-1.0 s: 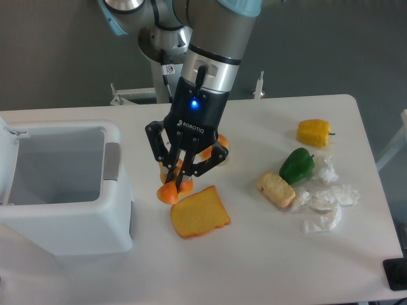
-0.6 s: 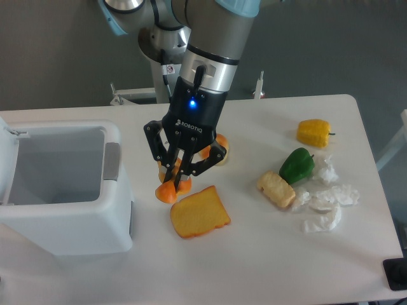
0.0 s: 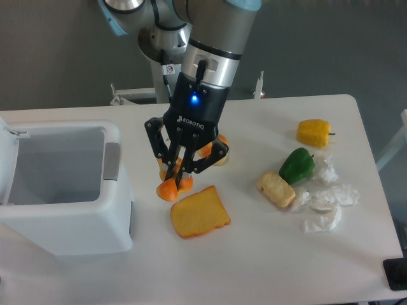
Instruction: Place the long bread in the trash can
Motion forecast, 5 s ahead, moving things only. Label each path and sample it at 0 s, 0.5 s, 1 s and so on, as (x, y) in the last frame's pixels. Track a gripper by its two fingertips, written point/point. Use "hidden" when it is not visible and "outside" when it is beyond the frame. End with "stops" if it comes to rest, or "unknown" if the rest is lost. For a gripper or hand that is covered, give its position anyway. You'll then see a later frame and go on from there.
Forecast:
long orange bread loaf: (173, 178) (184, 169) (172, 159) (160, 149) (151, 140) (139, 132) (107, 130) (78, 143) (57, 154) (46, 158) (38, 161)
gripper: (173, 188)/(168, 186) (194, 178)/(188, 176) (183, 169)/(178, 167) (170, 159)/(165, 156) (166, 150)/(161, 147) (151, 136)/(145, 133) (107, 134)/(102, 130) (78, 144)/(73, 140) (45, 154)/(40, 149) (24, 164)/(20, 160) (17, 169)/(13, 164)

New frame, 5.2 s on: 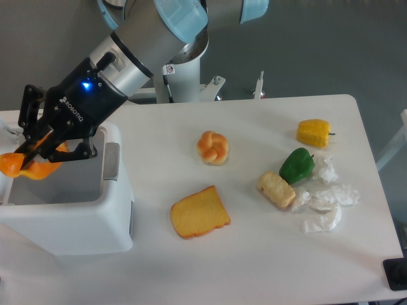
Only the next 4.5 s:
long orange bread loaf: (35, 162) (36, 162) (36, 164) (41, 186) (46, 202) (48, 197) stops
gripper: (19, 167)/(15, 163) (21, 166)/(17, 162) (24, 172)/(15, 161) (32, 179)/(11, 155) (35, 179)/(13, 153) (48, 182)/(19, 149) (110, 170)/(65, 130) (170, 169)/(118, 146) (195, 170)/(149, 154) (197, 175)/(166, 156)

